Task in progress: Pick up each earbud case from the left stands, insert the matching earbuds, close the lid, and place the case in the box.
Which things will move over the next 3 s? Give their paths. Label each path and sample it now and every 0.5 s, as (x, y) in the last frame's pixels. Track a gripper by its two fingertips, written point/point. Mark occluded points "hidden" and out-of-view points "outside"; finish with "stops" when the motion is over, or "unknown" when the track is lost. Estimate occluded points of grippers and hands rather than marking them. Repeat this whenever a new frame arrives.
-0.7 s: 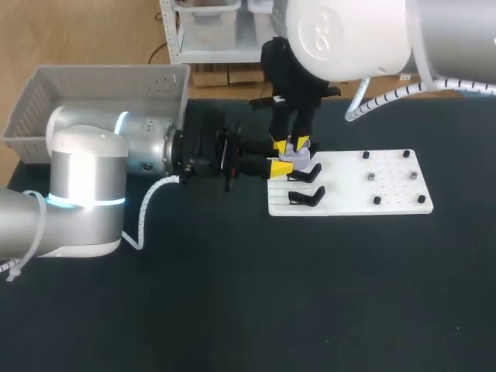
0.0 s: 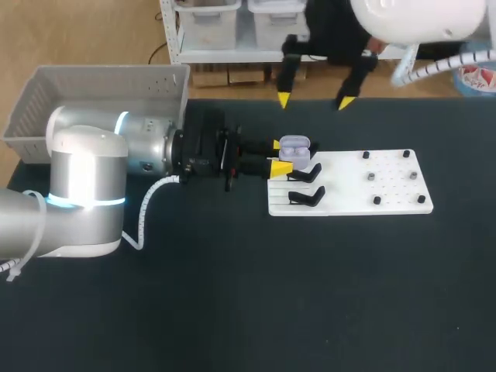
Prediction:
lavender earbud case: (295, 153) (295, 153) (295, 153) (295, 154) (295, 157) (269, 136) (244, 115)
robot's left gripper: (293, 155)/(292, 165) (293, 155)/(292, 165) (293, 155)/(292, 165) (293, 155)/(292, 165) (293, 155)/(292, 165) (290, 152)/(290, 162) (239, 114)/(241, 123)
robot's right gripper: (287, 105)/(337, 108) (303, 117)/(351, 127) (302, 137)/(351, 146) (301, 144)/(351, 153) (301, 147)/(351, 156) (307, 128)/(358, 131) (328, 135)/(380, 142)

